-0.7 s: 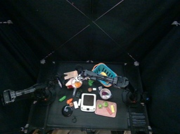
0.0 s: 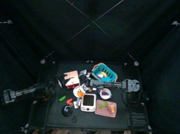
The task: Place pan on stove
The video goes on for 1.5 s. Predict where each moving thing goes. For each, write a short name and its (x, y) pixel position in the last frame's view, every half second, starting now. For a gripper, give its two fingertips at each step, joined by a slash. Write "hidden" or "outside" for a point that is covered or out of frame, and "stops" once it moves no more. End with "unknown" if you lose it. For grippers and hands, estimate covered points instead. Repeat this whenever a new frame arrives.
white pan with orange food: (79, 93) (85, 100) (88, 103) (89, 103)
robot's right gripper: (84, 88)/(84, 88) (89, 96)/(90, 95) (92, 98)/(92, 98) (91, 98)/(93, 97)

